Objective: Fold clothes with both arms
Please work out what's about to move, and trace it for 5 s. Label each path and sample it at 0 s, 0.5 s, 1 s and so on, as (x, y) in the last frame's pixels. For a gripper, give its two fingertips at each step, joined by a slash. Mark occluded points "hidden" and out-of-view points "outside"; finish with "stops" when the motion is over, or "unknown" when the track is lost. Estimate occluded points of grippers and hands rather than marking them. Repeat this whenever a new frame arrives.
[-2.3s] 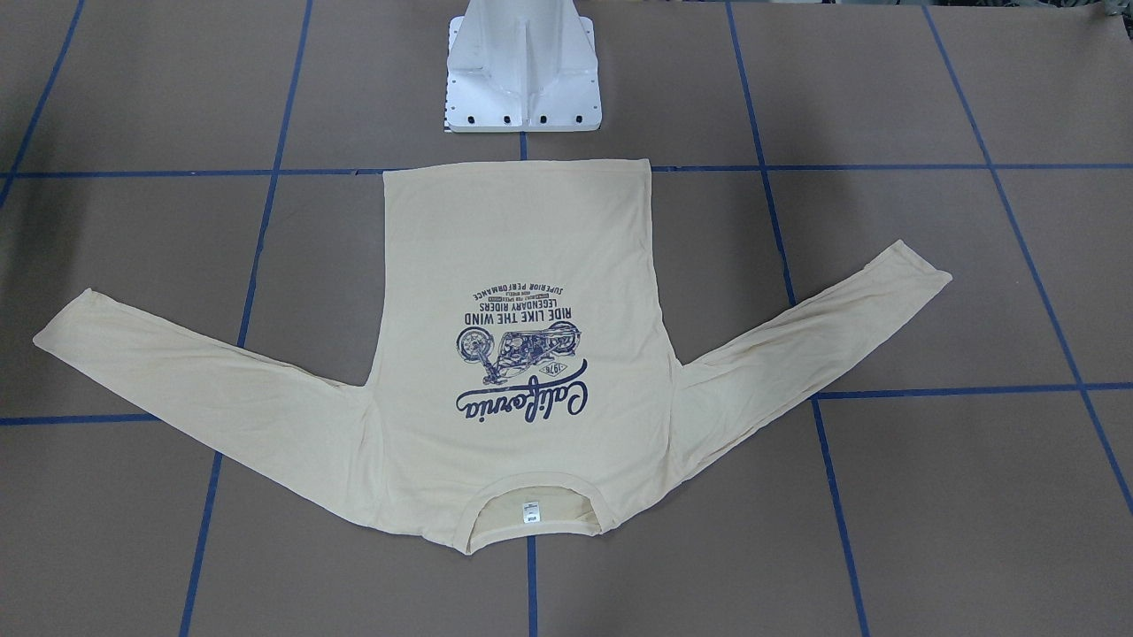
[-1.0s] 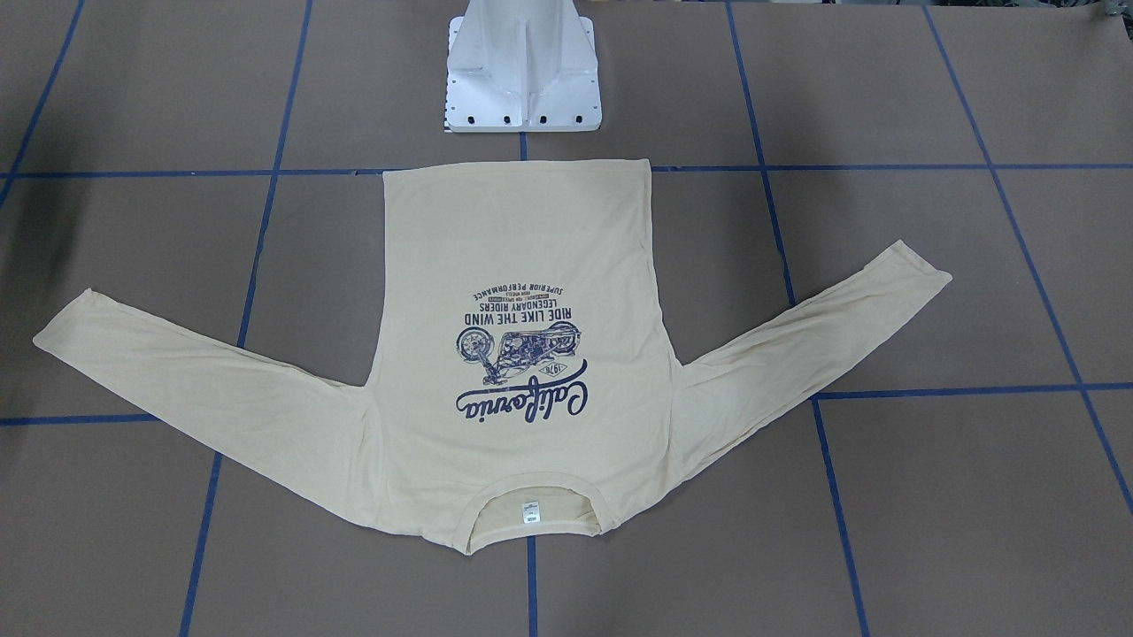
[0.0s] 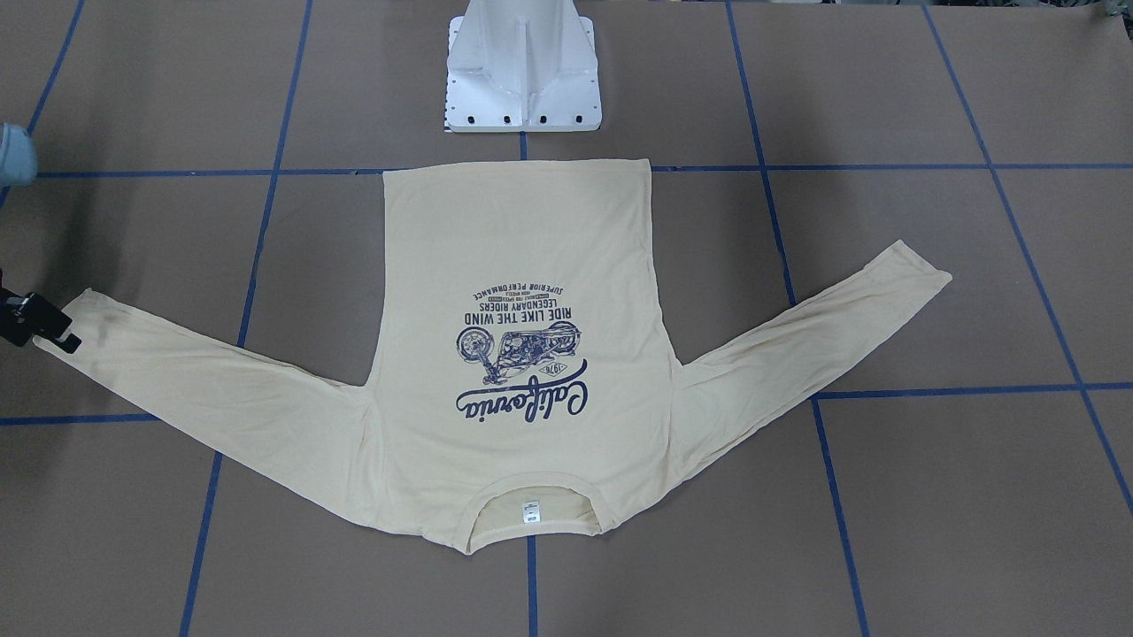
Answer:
cream long-sleeve printed shirt: (510, 363) (510, 363) (510, 363) (514, 363) (518, 363) (524, 363) (542, 363) (559, 362) stops
robot's left gripper: outside outside outside outside outside outside outside outside outside outside outside/(1088, 182)
robot's right gripper: (76, 348)/(29, 342) (72, 349)/(28, 341) (63, 346)/(33, 340) (50, 341)/(49, 341) (84, 340)/(83, 340) (243, 353)/(242, 353) (461, 345)/(460, 344) (641, 331)/(640, 331) (700, 330)/(698, 330) (726, 357)/(721, 355) (754, 384)/(710, 359)

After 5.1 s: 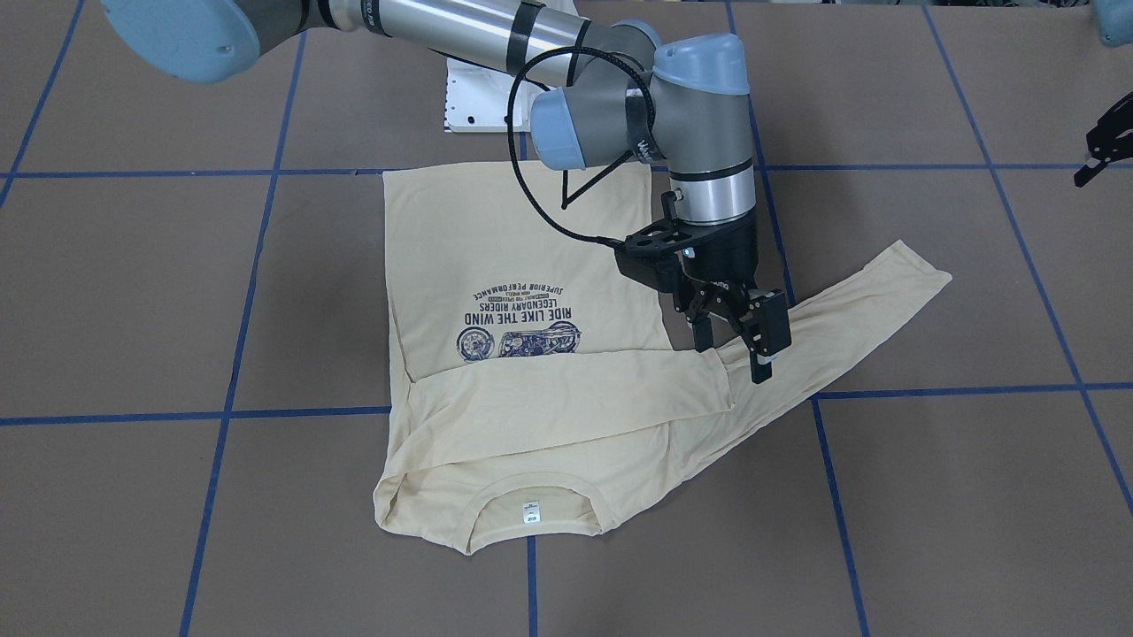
cream long-sleeve printed shirt: (565, 357) (565, 357) (565, 357) (565, 357) (565, 357) (565, 357) (565, 357) (558, 358) (549, 359) (540, 359) (532, 358)
robot's left gripper: outside/(1080, 183) (1077, 237)/(1014, 214) (1023, 254)/(966, 233) (1002, 269)/(952, 247) (976, 290)/(932, 268) (957, 287)/(921, 268) (948, 283)/(923, 270) (921, 267)/(920, 267) (835, 257)/(835, 256) (663, 278)/(662, 278) (485, 349)/(484, 349)
robot's right gripper: (755, 383)/(708, 357) (674, 353)/(624, 330) (564, 329)/(514, 310) (542, 328)/(492, 310) (541, 327)/(491, 309) (537, 328)/(488, 310) (540, 326)/(490, 308) (538, 322)/(488, 304) (456, 304)/(406, 291) (344, 329)/(290, 316) (172, 355)/(108, 347)

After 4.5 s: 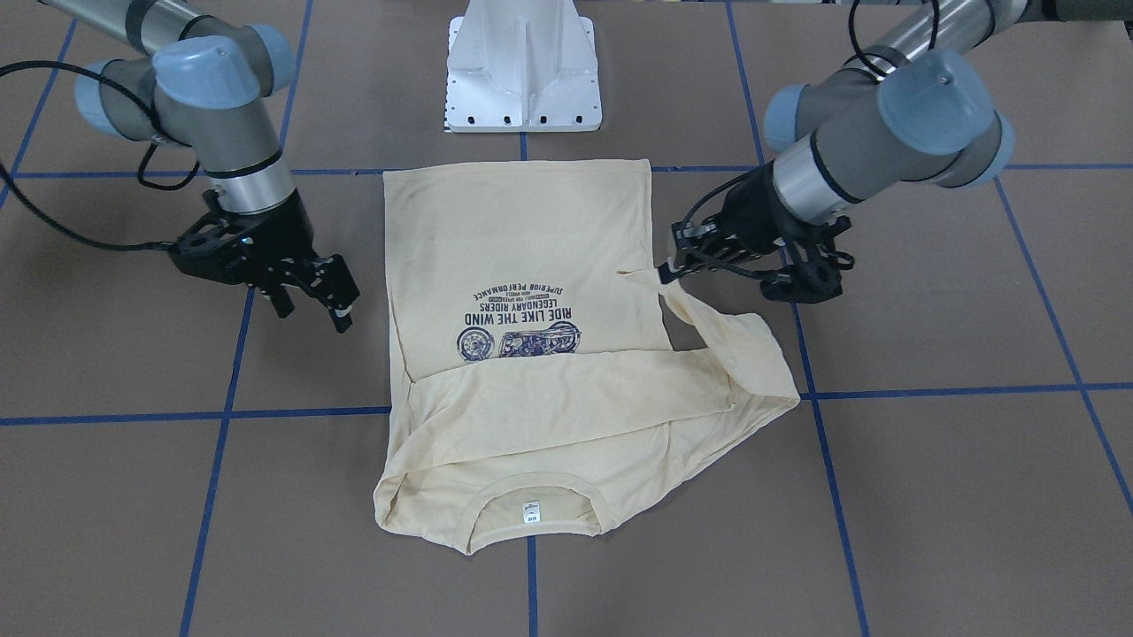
robot's left gripper: (661, 279)/(660, 279) (483, 350)/(482, 350) (376, 398)/(375, 399) (364, 412)/(354, 414) (403, 370)/(345, 380) (519, 316)/(469, 316) (609, 283)/(565, 276) (621, 279)/(577, 272) stops
robot's right gripper: (342, 330)/(288, 316) (169, 355)/(105, 347) (88, 373)/(23, 372) (86, 373)/(22, 373) (205, 349)/(154, 345) (371, 271)/(332, 258) (414, 222)/(380, 205) (411, 205)/(378, 185) (408, 191)/(377, 171) stops

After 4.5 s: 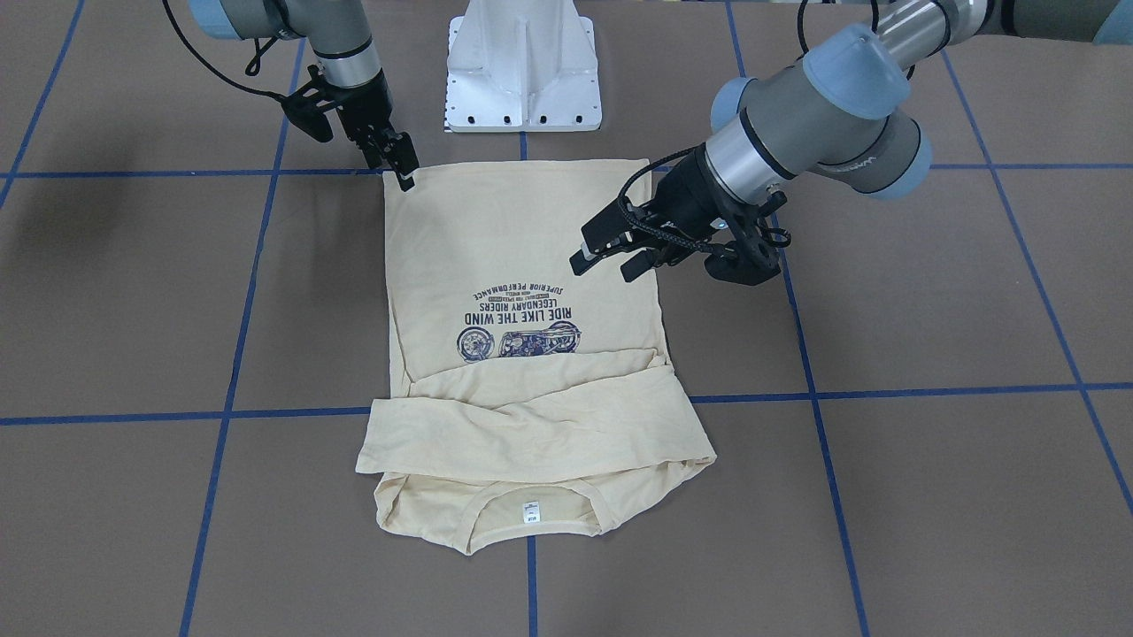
cream long-sleeve printed shirt: (528, 357) (528, 357) (528, 357) (527, 356) (525, 353) (519, 339) (514, 328) stops
robot's left gripper: (622, 277)/(575, 269) (622, 276)/(574, 268) (622, 279)/(575, 271) (623, 279)/(575, 271) (640, 266)/(594, 257) (674, 217)/(630, 216) (655, 165)/(612, 173) (656, 153)/(617, 162) (651, 154)/(619, 162) (636, 159)/(634, 160) (642, 157)/(632, 160)
robot's right gripper: (408, 189)/(378, 169) (406, 189)/(376, 168) (402, 187)/(380, 172) (395, 183)/(388, 178) (388, 171)/(388, 171) (386, 141)/(386, 141) (387, 131)/(387, 131) stops

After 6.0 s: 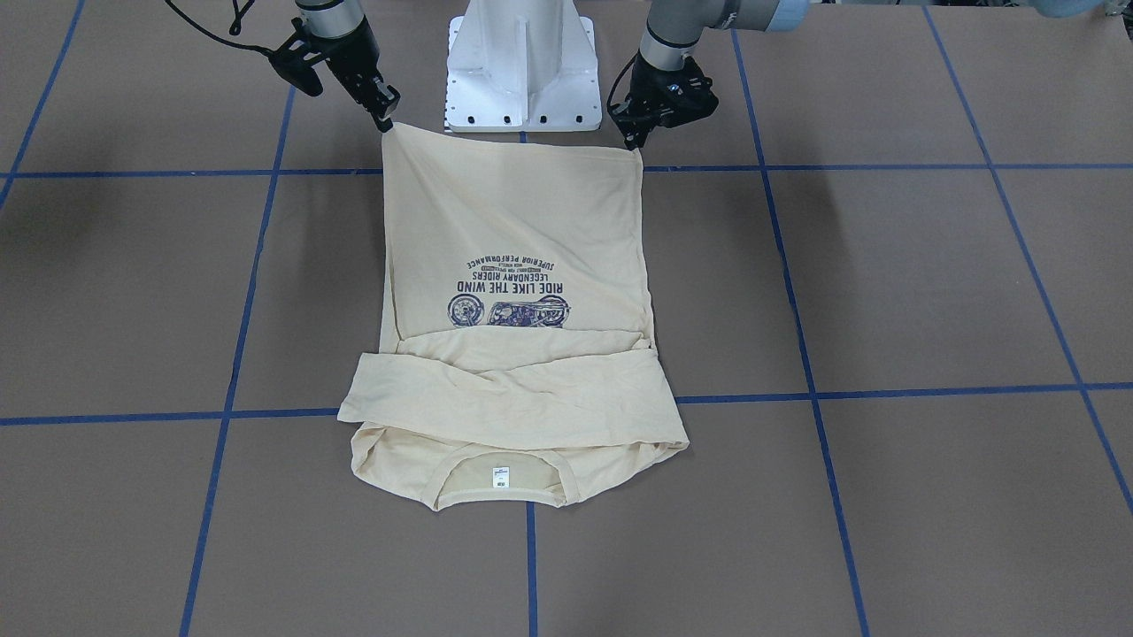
robot's left gripper: (639, 146)/(627, 150) (636, 148)/(634, 148) (648, 142)/(627, 149) (645, 142)/(628, 148) (644, 143)/(628, 148) (644, 143)/(628, 148) (643, 144)/(628, 149) (642, 145)/(629, 149) (636, 148)/(635, 149) (633, 143)/(633, 143) (636, 121)/(636, 121)

